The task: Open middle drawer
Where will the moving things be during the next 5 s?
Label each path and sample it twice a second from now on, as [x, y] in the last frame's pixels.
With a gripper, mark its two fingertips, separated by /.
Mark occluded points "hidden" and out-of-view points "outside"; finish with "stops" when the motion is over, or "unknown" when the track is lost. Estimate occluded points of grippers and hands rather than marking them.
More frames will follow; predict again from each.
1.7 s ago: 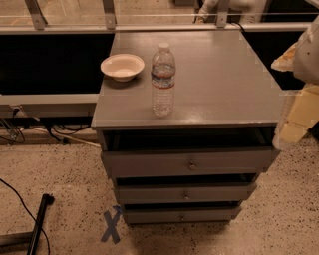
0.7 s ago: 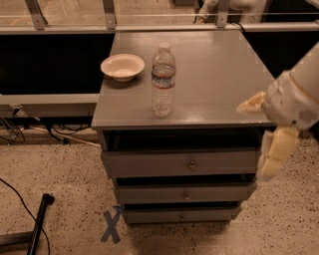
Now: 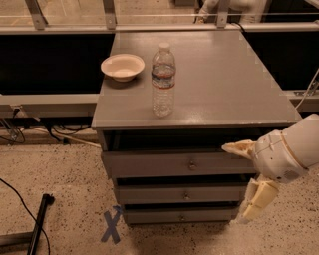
robot gripper: [223, 147]/[240, 221] [231, 163]/[244, 244] [247, 174]/[259, 253] [260, 179]/[271, 253] [255, 177]/[265, 245] [249, 177]/[259, 240] [242, 180]/[253, 241] [235, 185]/[246, 243] [230, 191]/[243, 247] [223, 190]/[234, 243] [219, 187]/[229, 237]

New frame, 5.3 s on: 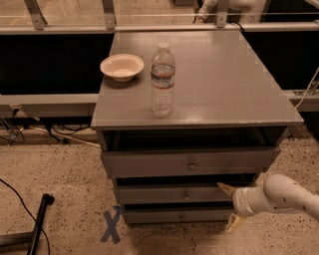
grey drawer with metal knob: [185, 190] [185, 190] [185, 190] [185, 194] [186, 198] [187, 201] [187, 203] [187, 203] [187, 203] [187, 203] [188, 205]
robot gripper: [217, 183]/[227, 232] [216, 179]/[224, 227] [214, 175]/[221, 223] [214, 185]/[219, 218] [215, 194]/[218, 213] [217, 203]/[218, 211] [222, 211]/[222, 215] [219, 210]/[219, 214] [212, 204]/[213, 208] [206, 198]/[206, 202] [205, 202]/[206, 205]

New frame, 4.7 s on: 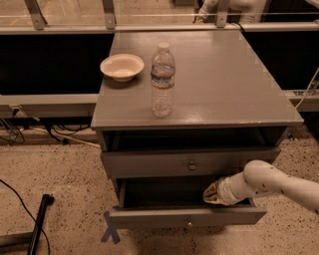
grey drawer with metal knob: [187, 203] [188, 207] [189, 211] [190, 214] [190, 216] [190, 216] [190, 216] [190, 216] stops
robot gripper: [203, 196]/[204, 200] [206, 204]/[207, 208] [209, 213]/[210, 216] [214, 222]/[215, 225] [217, 225]/[218, 229] [210, 218]/[211, 221] [205, 219]/[206, 222] [205, 224]/[206, 228] [210, 230]/[211, 234] stops

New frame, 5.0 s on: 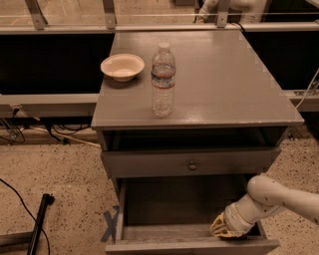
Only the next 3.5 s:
robot gripper: [210, 230]/[212, 234] [210, 230]/[212, 234] [210, 230]/[212, 234] [210, 230]/[212, 233] [210, 230]/[211, 233] [212, 229]/[213, 233] [218, 226]/[219, 231] [223, 224]/[224, 228]

